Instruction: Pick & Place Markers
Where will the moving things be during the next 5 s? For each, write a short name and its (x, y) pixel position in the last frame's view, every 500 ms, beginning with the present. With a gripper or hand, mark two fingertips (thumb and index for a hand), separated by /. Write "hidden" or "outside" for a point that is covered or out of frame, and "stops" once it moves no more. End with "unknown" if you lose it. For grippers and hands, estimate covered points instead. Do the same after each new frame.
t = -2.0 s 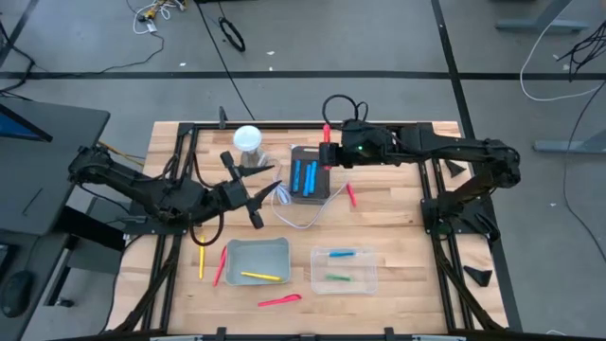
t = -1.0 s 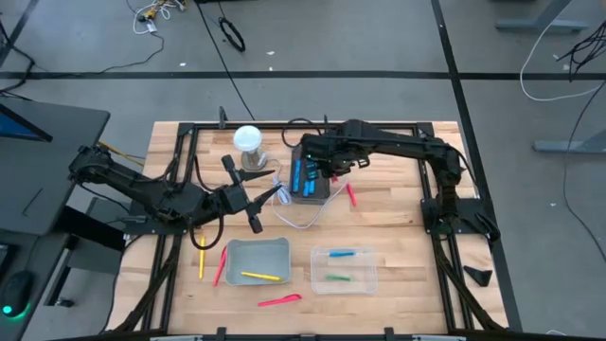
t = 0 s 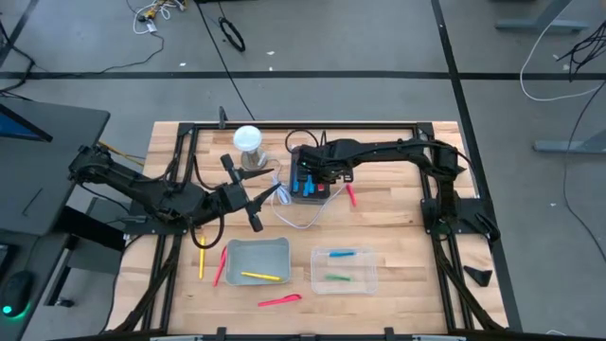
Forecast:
human hand: outside outside outside outside outside outside outside (442, 338)/(444, 330) (448, 332)/(449, 321) (447, 326)/(444, 311) (440, 326)/(436, 309)
robot's right gripper: (317, 180)/(320, 180) (317, 182)/(320, 182) (313, 180)/(319, 180) (305, 182)/(311, 181) (311, 184)/(314, 179) (333, 182)/(333, 175) (339, 165)/(338, 154) (375, 139)/(374, 128) (390, 128)/(390, 117) (386, 125)/(388, 115) (385, 139)/(386, 130)

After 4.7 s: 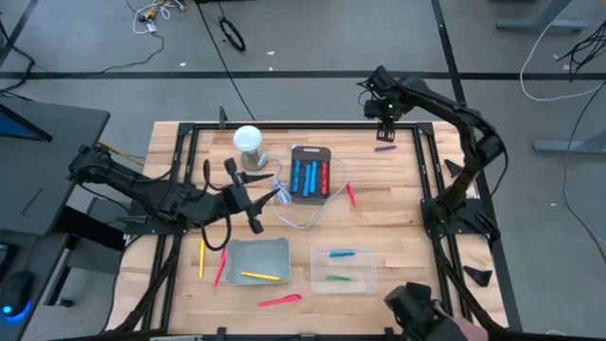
purple marker: (385, 148) (385, 148) (385, 148) (385, 148) (385, 148) hidden hidden (410, 234) (415, 245) stops
human hand: (443, 325)/(437, 309) (438, 326)/(435, 309) (434, 328)/(432, 310) (430, 328)/(427, 309) (427, 328)/(425, 312) (430, 336)/(432, 326) outside outside outside outside outside
robot's right gripper: (383, 129)/(384, 119) (390, 144)/(391, 135) (398, 153)/(397, 144) (394, 152)/(391, 143) (393, 152)/(392, 147) (395, 156)/(395, 155) (395, 165)/(395, 164) (398, 182)/(398, 182) (397, 188)/(397, 188) (396, 191)/(396, 189) (393, 213)/(397, 203)

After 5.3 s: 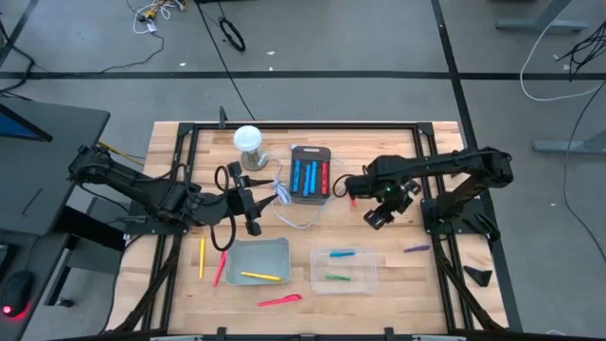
robot's right gripper: (393, 222)/(401, 214) (396, 224)/(408, 224) (405, 240)/(417, 245) (404, 244)/(415, 249) (406, 248)/(418, 252) (434, 255)/(446, 257) (433, 247)/(446, 247) (421, 250)/(433, 250) (418, 255)/(429, 253) (405, 249)/(416, 247) (397, 257)/(407, 253)

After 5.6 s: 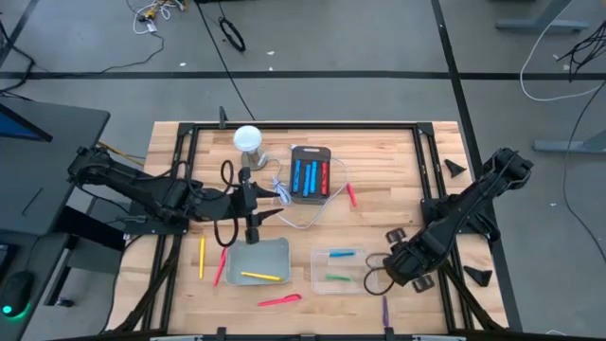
clear plastic container: (344, 270) (344, 270) (344, 270) (345, 268) (347, 260) (345, 258) stops
short blue marker: (342, 254) (342, 254) (342, 254) (344, 251) (352, 244) stops
green marker: (338, 278) (338, 278) (338, 278) (338, 275) (342, 265) (346, 259) stops
robot's right gripper: (403, 272)/(398, 261) (401, 290)/(389, 284) (400, 299)/(388, 296) (392, 306)/(382, 305) (395, 307)/(384, 306) (396, 307)/(386, 307) (392, 310)/(382, 309) (392, 311)/(382, 310) (389, 310)/(388, 310) (399, 302)/(397, 301) (401, 290)/(400, 288)

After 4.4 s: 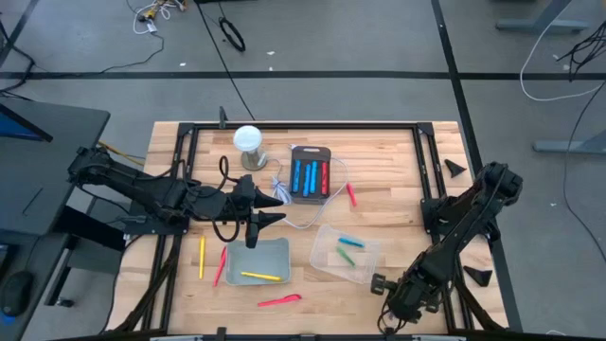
purple marker: hidden hidden (391, 289) (376, 274) (357, 255) (343, 245) (339, 251) (339, 258) (336, 264) stops
robot's right gripper: (396, 304)/(394, 304) (401, 290)/(400, 288) (397, 292)/(397, 290) (381, 281)/(381, 279) (351, 250)/(351, 249) (344, 251)/(345, 250) (342, 254)/(343, 252) (342, 263)/(345, 256) (339, 266)/(342, 254) (357, 259)/(357, 248) (362, 236)/(360, 224)

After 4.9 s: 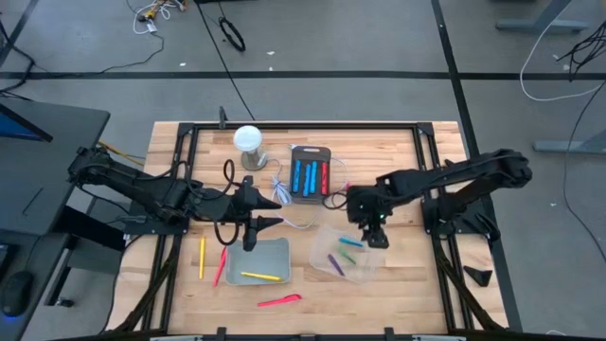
short pink marker: (351, 194) hidden (351, 194) hidden (351, 194) (351, 194) (351, 194) (353, 192) (360, 193) (365, 196) hidden
robot's right gripper: (362, 241)/(360, 230) (360, 228)/(361, 217) (353, 216)/(362, 211) (352, 198)/(363, 196) (350, 185)/(361, 184) (346, 196)/(357, 194) (347, 199)/(355, 197) (351, 197)/(351, 197) (359, 197)/(359, 196) (364, 206)/(365, 206) (355, 217)/(356, 216)

